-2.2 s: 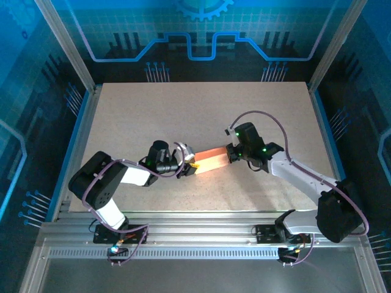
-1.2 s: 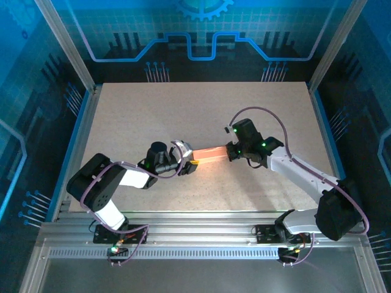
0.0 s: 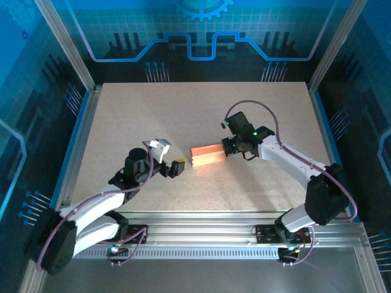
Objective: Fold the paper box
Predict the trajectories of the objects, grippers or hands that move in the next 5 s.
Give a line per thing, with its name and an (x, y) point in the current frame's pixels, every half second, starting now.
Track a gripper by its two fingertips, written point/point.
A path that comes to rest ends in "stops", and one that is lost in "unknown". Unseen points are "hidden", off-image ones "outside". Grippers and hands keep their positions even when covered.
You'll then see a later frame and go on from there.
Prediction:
robot's left gripper: (168, 147)/(184, 159) (175, 137)/(189, 147) (184, 145)/(192, 152) (190, 149)/(195, 155) (189, 144)/(194, 151) (188, 143)/(193, 150) (189, 146)/(191, 150) (187, 145)/(190, 149) (189, 145)/(189, 146) (190, 143)/(190, 143) (191, 141)/(191, 141)

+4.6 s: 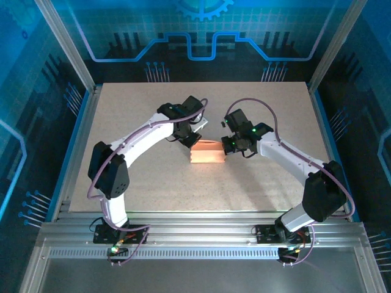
robot's left gripper: (190, 142)/(190, 142) (191, 141)/(191, 141) (191, 140)/(191, 140) (192, 139)/(192, 139) (192, 138)/(192, 138) (193, 137)/(193, 137) (193, 137)/(193, 137) (194, 135)/(195, 134) (194, 138)/(194, 138) (195, 138)/(195, 137) (194, 144)/(195, 144)

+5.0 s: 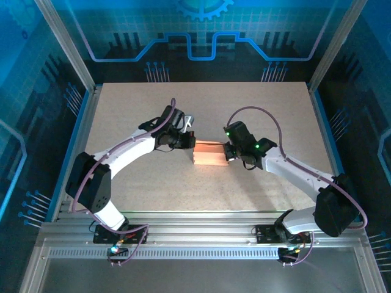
robot's left gripper: (195, 144)/(195, 144) (194, 141)/(194, 141) (195, 141)/(195, 141) (196, 143)/(196, 143) (195, 145)/(195, 145) (195, 146)/(195, 146) (193, 152)/(200, 154) (188, 152)/(202, 155) (180, 145)/(198, 141) (187, 151)/(203, 141) (191, 154)/(204, 145)
robot's right gripper: (230, 146)/(230, 146) (230, 146)/(230, 146) (229, 147)/(230, 146) (231, 147)/(231, 147) (231, 149)/(231, 149) (230, 152)/(230, 152) (225, 156)/(225, 156) (225, 157)/(225, 157) (219, 155)/(236, 148) (221, 141)/(234, 147) (221, 146)/(232, 154)

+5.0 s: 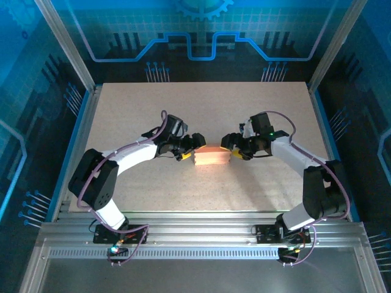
orange paper box: (212, 154) (212, 154) (213, 153) (212, 153) (211, 154) (211, 154) (211, 153) (211, 153) (211, 152) (211, 152) (216, 145)
robot's left gripper: (191, 154)/(204, 145) (193, 154)/(204, 147) (195, 153)/(204, 147) (186, 156)/(202, 149) (183, 156)/(199, 149) (180, 154)/(196, 147) (178, 159)/(194, 153) (179, 158)/(195, 150) (177, 141)/(193, 135) (160, 150)/(177, 142) (158, 151)/(174, 143)
robot's right gripper: (221, 146)/(232, 153) (222, 149)/(232, 156) (223, 150)/(231, 155) (224, 142)/(235, 147) (222, 142)/(233, 147) (220, 144)/(229, 150) (220, 144)/(229, 149) (220, 144)/(230, 149) (216, 136)/(231, 129) (212, 153)/(216, 137) (214, 150)/(215, 143)

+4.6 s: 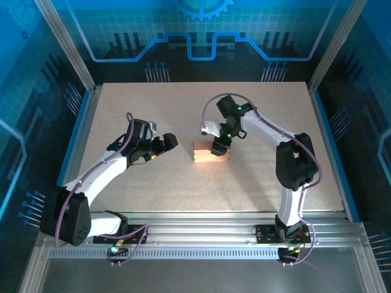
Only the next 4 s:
orange paper box: (211, 152) (217, 143) (224, 134) (227, 130) (226, 132) (226, 135) stops
robot's left gripper: (159, 151)/(175, 143) (158, 152)/(174, 143) (157, 152)/(173, 143) (156, 153)/(173, 145) (157, 152)/(173, 143) (154, 138)/(171, 136) (131, 141)/(152, 142) (129, 138)/(149, 139) (130, 137)/(149, 138)
robot's right gripper: (213, 152)/(215, 139) (214, 149)/(215, 143) (219, 144)/(220, 138) (229, 130)/(232, 124) (220, 141)/(229, 125) (244, 139)/(263, 139) (261, 141)/(282, 140) (255, 140)/(275, 138) (252, 137)/(272, 133)

